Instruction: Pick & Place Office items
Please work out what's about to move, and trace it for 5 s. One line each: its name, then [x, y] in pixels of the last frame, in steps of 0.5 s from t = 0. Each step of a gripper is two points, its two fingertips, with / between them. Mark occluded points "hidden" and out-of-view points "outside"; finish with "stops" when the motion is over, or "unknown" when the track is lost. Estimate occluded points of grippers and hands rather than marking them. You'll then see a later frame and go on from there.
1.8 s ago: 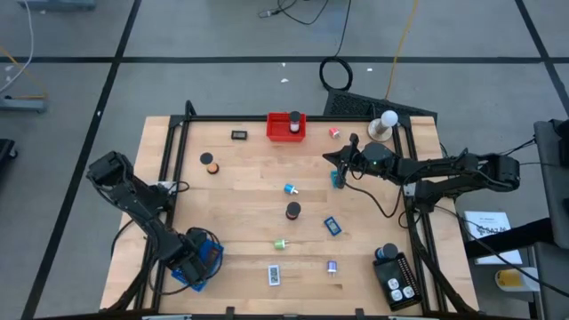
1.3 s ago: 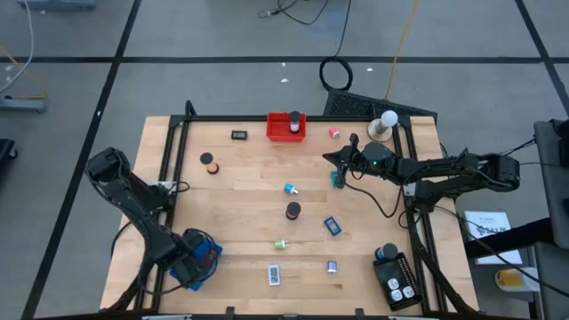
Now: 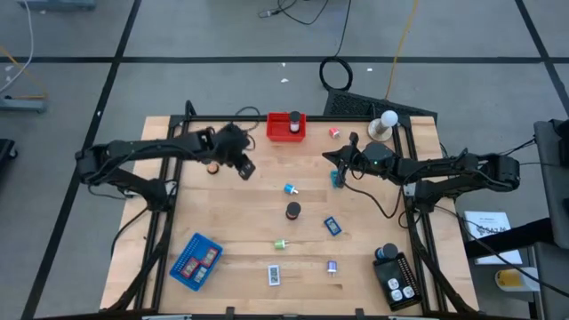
robot's left gripper: [251, 161]/[252, 162] [241, 138]/[246, 144] [238, 127]/[241, 139] [240, 131]/[242, 141] [237, 140]/[237, 144] [245, 151]/[245, 153] [260, 201]/[261, 204] [256, 203]/[257, 207] [250, 192]/[253, 204] [252, 196]/[257, 208] [249, 199]/[252, 206]

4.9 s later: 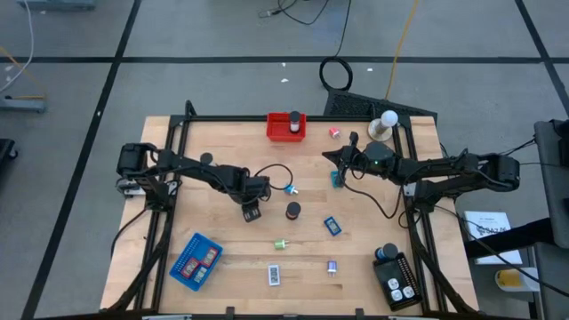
robot's left gripper: [249, 198]/[252, 207] [242, 199]/[246, 206] [219, 231]/[224, 237] [198, 242]/[204, 247] [200, 245]/[206, 249] [198, 242]/[205, 247] [194, 245]/[205, 252] [193, 247]/[201, 253] [242, 212]/[242, 212] [266, 187]/[266, 188] [279, 175]/[279, 175]

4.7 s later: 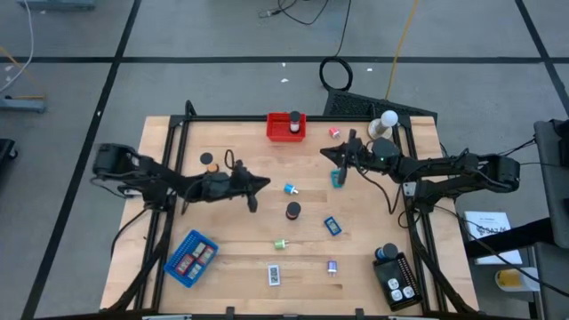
robot's left gripper: [271, 179]/[272, 180] [284, 174]/[284, 174] [290, 180]/[290, 180] [289, 179]/[289, 179] [284, 173]/[284, 174] [284, 171]/[284, 172] [285, 170]/[285, 171] stops
robot's right gripper: [320, 150]/[320, 150] [321, 148]/[321, 148] [323, 154]/[324, 153] [322, 158]/[331, 152] [330, 155]/[339, 147] [331, 155]/[335, 151] [325, 146]/[328, 145] [328, 138]/[338, 134] [329, 135]/[341, 131] [327, 136]/[337, 133] [334, 133]/[340, 131]

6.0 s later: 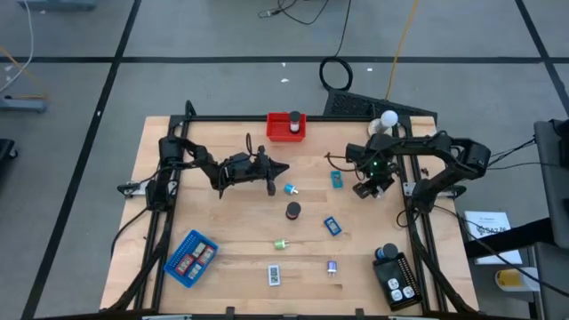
small pink and white bottle: [379, 191] [376, 191] [371, 187] [366, 186] hidden hidden hidden hidden hidden hidden hidden
robot's right gripper: [377, 197]/[383, 194] [373, 199]/[381, 194] [370, 190]/[379, 183] [370, 179]/[376, 173] [368, 187]/[369, 187] [371, 192]/[375, 186] [371, 191]/[377, 177] [373, 193]/[378, 182] [375, 192]/[377, 186] [371, 197]/[377, 183] [369, 195]/[372, 189]

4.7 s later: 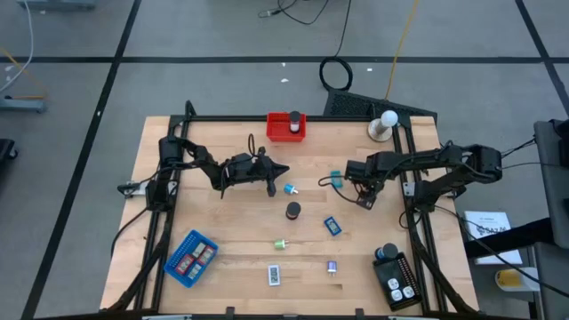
robot's right gripper: [369, 196]/[374, 185] [369, 198]/[372, 192] [359, 216]/[364, 211] [373, 266]/[380, 262] [397, 278]/[405, 275] [404, 275]/[410, 270] [401, 276]/[407, 271] [404, 283]/[410, 278] stops

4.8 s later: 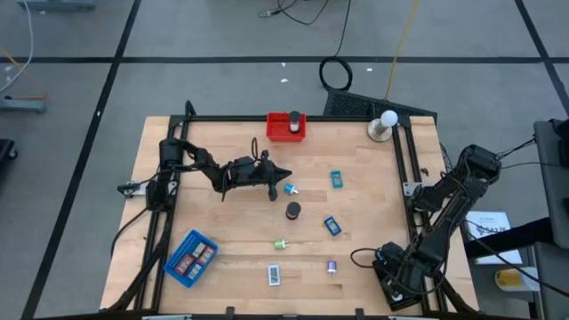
blue bottle with black cap: [386, 252] [386, 252] hidden hidden hidden hidden hidden hidden hidden hidden [290, 163]
robot's left gripper: [292, 172]/[292, 173] [292, 172]/[292, 173] [292, 172]/[292, 173] [292, 172]/[292, 173] [292, 172]/[292, 173] [292, 172]/[292, 173] [285, 164]/[285, 165] [281, 161]/[281, 162] [277, 165]/[277, 166] [278, 167]/[278, 168] [272, 165]/[272, 166]
robot's right gripper: [400, 285]/[407, 278] [403, 287]/[408, 282] [404, 287]/[415, 281] [393, 263]/[408, 255] [385, 257]/[402, 246] [383, 255]/[393, 248] [365, 226]/[375, 220] [317, 172]/[322, 163] [294, 168]/[296, 158] [286, 161]/[288, 145] [317, 152]/[317, 150]

